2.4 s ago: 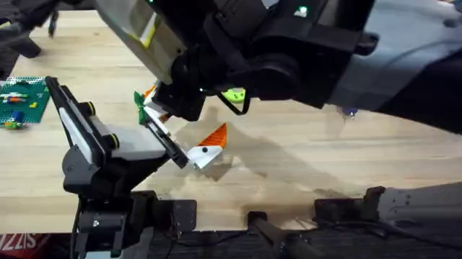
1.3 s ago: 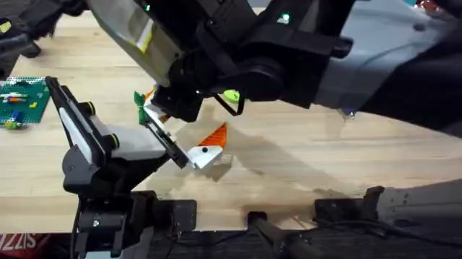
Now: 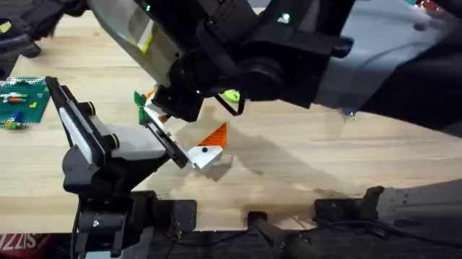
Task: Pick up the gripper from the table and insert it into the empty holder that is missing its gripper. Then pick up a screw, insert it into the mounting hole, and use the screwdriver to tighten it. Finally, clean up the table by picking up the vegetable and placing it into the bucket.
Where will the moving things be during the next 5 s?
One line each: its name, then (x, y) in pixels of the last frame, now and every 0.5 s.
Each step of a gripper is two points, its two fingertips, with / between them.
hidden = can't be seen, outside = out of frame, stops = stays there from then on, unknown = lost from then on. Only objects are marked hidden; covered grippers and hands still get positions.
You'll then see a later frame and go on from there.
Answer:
left gripper: (197, 92)/(226, 122) (197, 92)/(226, 122) (197, 92)/(226, 122) (197, 92)/(226, 122) (205, 100)/(218, 115) (210, 106)/(212, 108) stops
right gripper: (157, 99)/(160, 97) (155, 101)/(163, 95) (152, 104)/(167, 92) (148, 107)/(172, 89) (148, 109)/(182, 83) (167, 97)/(208, 76) (252, 65)/(301, 56) (321, 54)/(367, 54) (340, 65)/(378, 67) (334, 75)/(368, 76) (329, 79)/(363, 81)

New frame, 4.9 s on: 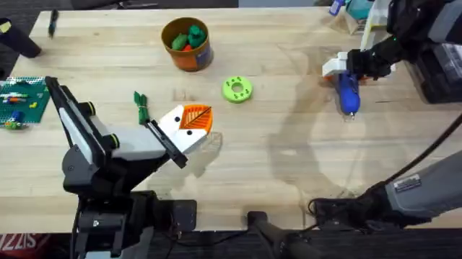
blue electric screwdriver: (348, 85) (351, 86) (350, 91) (365, 77) (340, 58) (286, 43) (227, 43) (178, 45) (150, 50) (145, 52) (140, 51)
right gripper: (329, 79)/(363, 81) (339, 80)/(359, 81) (340, 84)/(359, 85) (350, 63)/(373, 63) (327, 45)/(338, 37) (274, 13)/(283, 1) (205, 25)/(211, 9) (149, 36)/(165, 13) (127, 47)/(142, 20) (129, 57)/(142, 26) (123, 59)/(136, 24)

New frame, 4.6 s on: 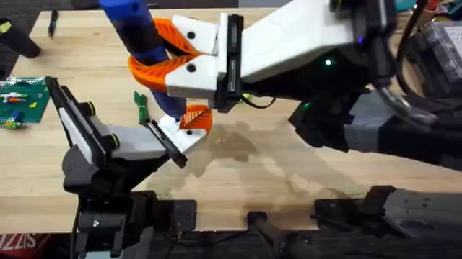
blue electric screwdriver: (144, 53) (139, 51) (136, 53) (136, 52) (136, 52) (136, 54) (129, 37) (161, 31) (238, 30) (275, 47) (286, 56)
right gripper: (129, 59)/(142, 27) (121, 59)/(134, 23) (121, 62)/(134, 27) (122, 61)/(134, 26) (122, 62)/(134, 26) (122, 64)/(133, 29) (101, 31)/(122, 6) (137, 28)/(151, 1) (222, 31)/(233, 6) (262, 52)/(268, 30) (274, 64)/(277, 43)

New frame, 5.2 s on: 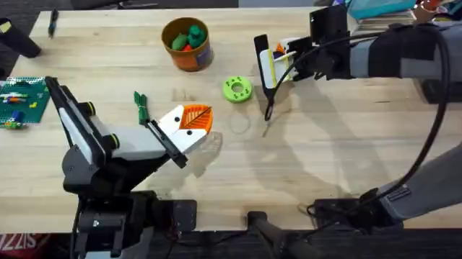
green toy asparagus bunch: (142, 108) (142, 108) (142, 108) (142, 108) (142, 108) (142, 108) (142, 108) (142, 108) (142, 108) (142, 104) (138, 68)
left gripper: (210, 106)/(212, 108) (210, 106)/(212, 108) (177, 92)/(197, 92) (144, 78)/(183, 77) (113, 64)/(170, 62) (99, 63)/(159, 62) (109, 98)/(151, 92) (124, 112)/(159, 101) (131, 112)/(162, 104) (140, 104)/(145, 102) (133, 66)/(140, 64)
right gripper: (274, 65)/(278, 45) (279, 78)/(281, 32) (295, 70)/(315, 41) (312, 62)/(348, 49) (325, 56)/(375, 56) stops

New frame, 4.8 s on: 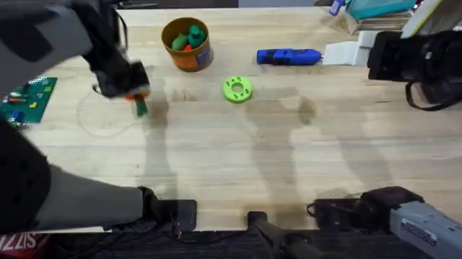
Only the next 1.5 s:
green toy asparagus bunch: (139, 99) (135, 22) (157, 29) (180, 37)
left gripper: (136, 99)/(142, 97) (130, 17)/(137, 14) (135, 19)/(159, 17) (140, 22)/(180, 19)

